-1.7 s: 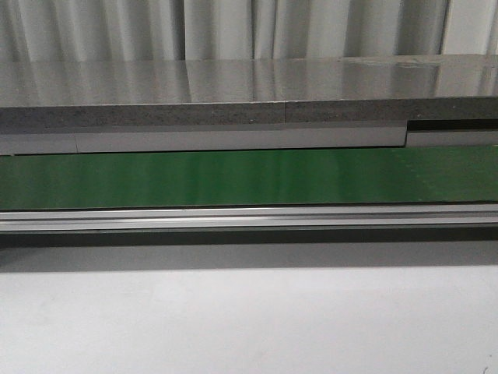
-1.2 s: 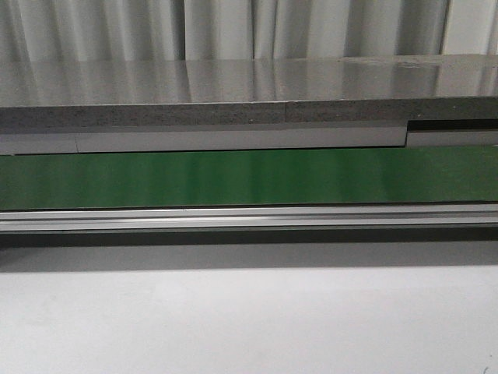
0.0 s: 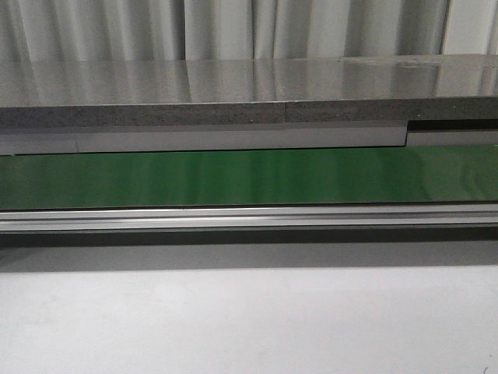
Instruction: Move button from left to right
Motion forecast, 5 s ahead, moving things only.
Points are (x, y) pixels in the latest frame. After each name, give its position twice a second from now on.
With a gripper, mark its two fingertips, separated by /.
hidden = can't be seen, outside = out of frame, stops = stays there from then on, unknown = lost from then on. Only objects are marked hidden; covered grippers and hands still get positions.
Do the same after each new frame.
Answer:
yellow and black push button: hidden hidden hidden hidden (24, 170) (54, 172) (89, 171) (123, 170) (156, 170) (190, 169) (225, 169)

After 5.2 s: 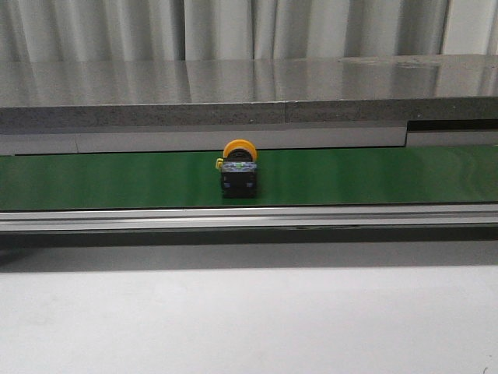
yellow and black push button: (238, 168) (275, 168) (311, 167) (348, 167) (371, 155) (445, 90) hidden hidden hidden hidden hidden
robot's right gripper: outside outside (370, 101)/(438, 111) (326, 153)/(383, 152) (347, 182)/(379, 179) (390, 106)/(423, 100) outside outside outside outside outside

